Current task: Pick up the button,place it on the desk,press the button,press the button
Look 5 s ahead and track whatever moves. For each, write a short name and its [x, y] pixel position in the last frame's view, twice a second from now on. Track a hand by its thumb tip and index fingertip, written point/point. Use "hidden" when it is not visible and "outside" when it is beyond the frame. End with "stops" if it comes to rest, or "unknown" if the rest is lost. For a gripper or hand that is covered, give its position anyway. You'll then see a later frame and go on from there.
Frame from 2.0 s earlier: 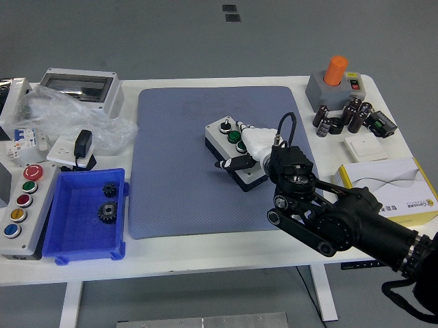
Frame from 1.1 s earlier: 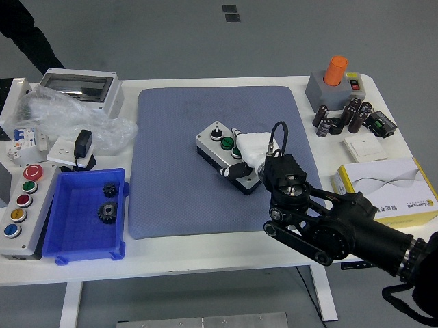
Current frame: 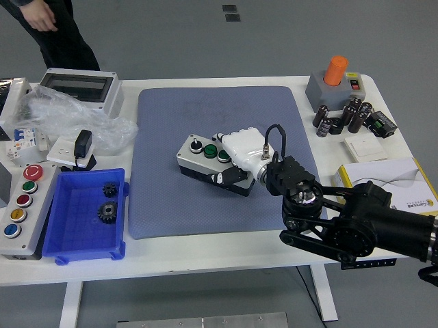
grey control box with buttons: [216, 165] [209, 170] [209, 172] [214, 168] [214, 169] [212, 166] [210, 167] [210, 167] [209, 165] stops
white and black robot hand: [209, 178]/[214, 137] [204, 184]/[201, 144] [207, 189]/[198, 148] [211, 182]/[200, 144] [211, 178]/[204, 147] [209, 174]/[204, 144] [217, 178]/[197, 131] [211, 181]/[191, 128] [201, 178]/[188, 124] [202, 169]/[197, 114] [220, 164]/[215, 107]
human hand on the left: [55, 21]/[56, 30] [122, 36]/[125, 44] [18, 35]/[25, 53] outside [27, 10]/[21, 16] [12, 38]/[7, 46] [18, 37]/[12, 44] [23, 35]/[17, 42] [24, 32]/[19, 39] stops
human hand on the right: outside outside [155, 19]/[163, 23] [192, 7]/[201, 12] [239, 14]/[245, 20] [230, 20]/[242, 33] [226, 20]/[242, 35] [229, 18]/[246, 36] [228, 16]/[246, 38] [226, 16]/[245, 38] [230, 25]/[242, 43]

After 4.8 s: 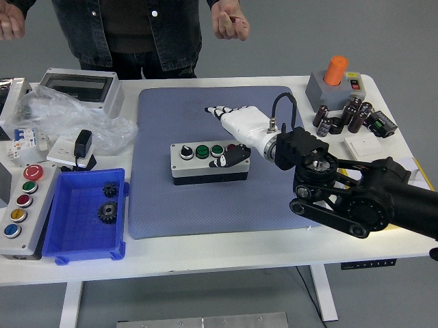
white and black robot hand: [210, 164]/[206, 109] [235, 165]/[229, 105] [251, 177]/[231, 140] [252, 171]/[235, 148] [250, 173]/[232, 150] [247, 142]/[231, 113] [260, 132]/[261, 103] [346, 113]/[323, 82] [372, 82]/[336, 84] [380, 82]/[341, 84] [391, 77]/[350, 77]
human hand on the left: [23, 29]/[19, 37] [29, 34]/[25, 42] [4, 42]/[0, 45] [73, 56]/[73, 61] outside outside outside outside outside outside outside
human hand on the right: [225, 16]/[243, 38] [237, 38]/[242, 51] [261, 46]/[268, 57] [196, 61]/[203, 65] [133, 57]/[131, 65] outside outside outside outside outside outside

